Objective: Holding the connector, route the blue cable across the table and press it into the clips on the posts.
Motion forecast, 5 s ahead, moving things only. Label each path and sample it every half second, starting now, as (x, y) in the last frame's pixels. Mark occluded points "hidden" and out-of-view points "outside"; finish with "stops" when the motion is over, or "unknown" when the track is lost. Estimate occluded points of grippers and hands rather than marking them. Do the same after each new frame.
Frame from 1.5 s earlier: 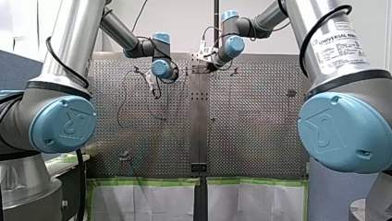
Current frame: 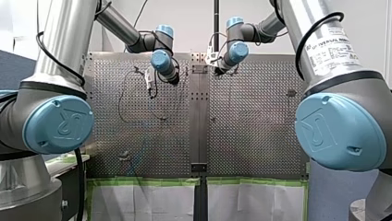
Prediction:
robot's left gripper: (177, 78) (183, 58) (195, 57) (199, 64) (202, 67) (201, 70) (202, 64) (203, 70) (204, 78) (205, 88) (205, 101)
robot's right gripper: (217, 71) (218, 70) (220, 68) (221, 67) (221, 67) (221, 67) (220, 67) (220, 68) (221, 80) (226, 93) (228, 104)

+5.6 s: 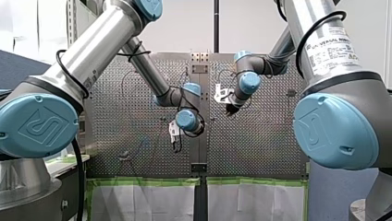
robot's left gripper: (201, 128) (201, 122) (203, 122) (204, 119) (206, 123) (203, 120) (205, 123) (208, 119) (223, 114) (222, 121) (228, 116)
robot's right gripper: (229, 111) (231, 116) (235, 118) (237, 119) (240, 119) (243, 117) (243, 117) (248, 117) stops

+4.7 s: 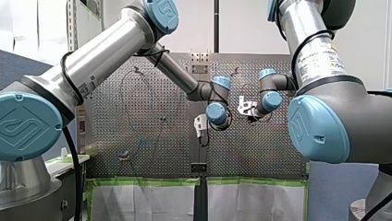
blue cable with connector: (168, 114) (169, 114) (169, 114) (169, 114) (169, 114) (169, 114) (170, 113) (172, 111) (173, 108) (174, 107) (175, 106)
robot's left gripper: (224, 122) (228, 116) (229, 120) (230, 120) (231, 124) (230, 124) (230, 114) (230, 96) (229, 85) (229, 71) (222, 72)
robot's right gripper: (250, 118) (250, 118) (250, 118) (251, 118) (251, 118) (251, 117) (250, 109) (249, 90) (248, 74) (248, 71) (248, 66)

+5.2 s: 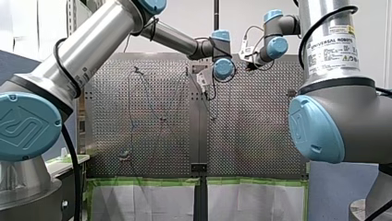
robot's left gripper: (222, 72) (226, 75) (225, 74) (226, 77) (226, 82) (233, 81) (238, 72) (223, 62) (203, 55) (201, 46) (196, 56)
robot's right gripper: (249, 66) (252, 68) (255, 70) (256, 70) (256, 70) (255, 70) (255, 70) stops

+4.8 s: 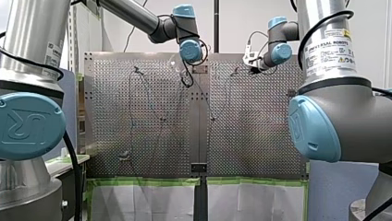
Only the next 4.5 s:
robot's left gripper: (197, 52) (196, 65) (192, 94) (188, 108) (179, 129) (172, 134) stops

